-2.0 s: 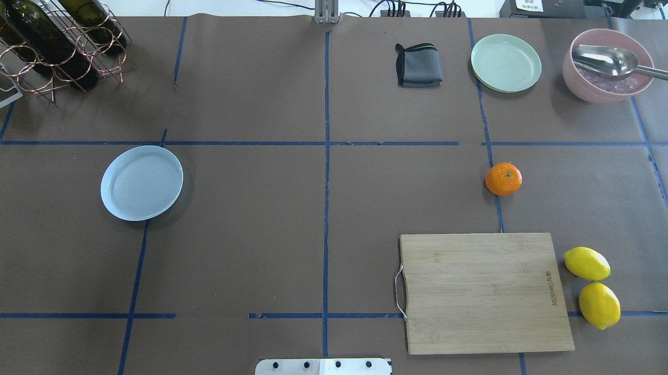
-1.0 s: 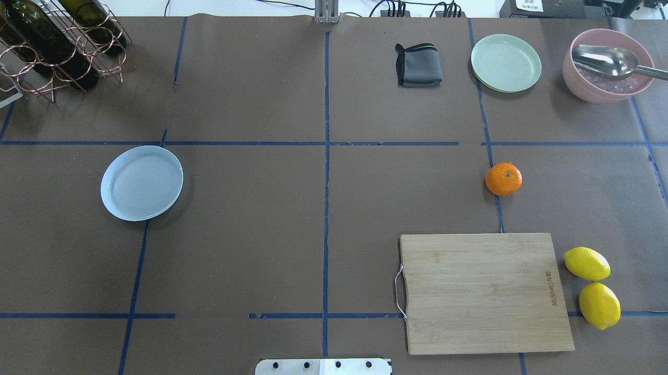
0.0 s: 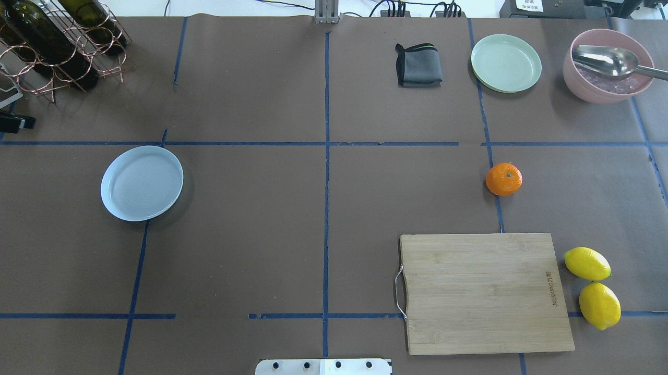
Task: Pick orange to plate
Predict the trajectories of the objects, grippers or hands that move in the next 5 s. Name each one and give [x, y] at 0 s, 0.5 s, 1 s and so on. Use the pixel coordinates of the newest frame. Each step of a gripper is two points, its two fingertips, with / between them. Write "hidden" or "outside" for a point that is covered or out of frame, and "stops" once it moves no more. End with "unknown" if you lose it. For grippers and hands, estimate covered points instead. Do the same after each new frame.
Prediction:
light blue plate: [142, 183] [142, 183] [142, 183] [142, 183] [146, 183] [208, 179] [273, 175] [317, 175] [327, 184] stops
robot's left gripper: [7, 99]/[39, 119] [77, 149]/[107, 154] [99, 169]/[120, 169] [108, 177]/[124, 178] [123, 175]/[124, 175] [163, 153]/[164, 153] [240, 152]/[241, 151] [289, 182]/[290, 182] [287, 186]/[297, 185] [228, 155]/[264, 163] [95, 85]/[132, 106]

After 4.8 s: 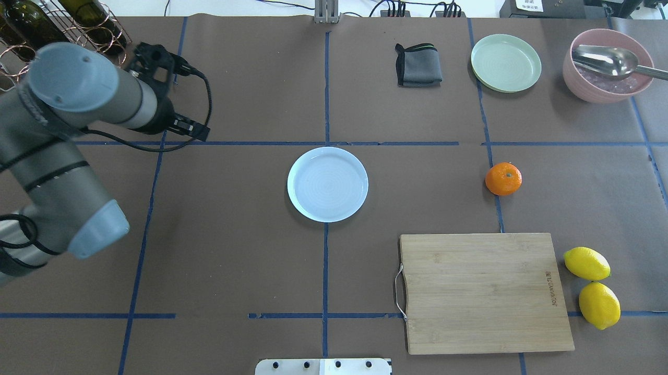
orange: [503, 179] [503, 179] [503, 179] [503, 179] [503, 179] [503, 179] [503, 179] [501, 179] [500, 178] [438, 170] [370, 161]
robot's left gripper: [167, 118]/[204, 134] [13, 73]/[51, 92] outside outside outside outside stops
robot's right gripper: outside outside outside [665, 143]/outside [556, 131]/[592, 124] [504, 148]/[540, 141] [489, 168]/[525, 160] [488, 179]/[524, 170] [484, 179]/[511, 172] [419, 166]/[448, 163] [335, 157]/[365, 159]

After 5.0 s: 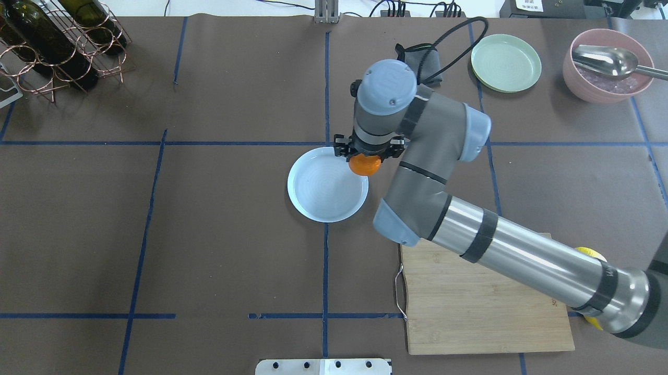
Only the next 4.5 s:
orange: [364, 160] [328, 174] [323, 176] stops
robot's right gripper: [331, 158]/[360, 160] [311, 171]/[340, 173] [309, 166]/[346, 169] [356, 121]/[396, 122] [496, 85]/[537, 77] [655, 94]/outside outside outside outside outside

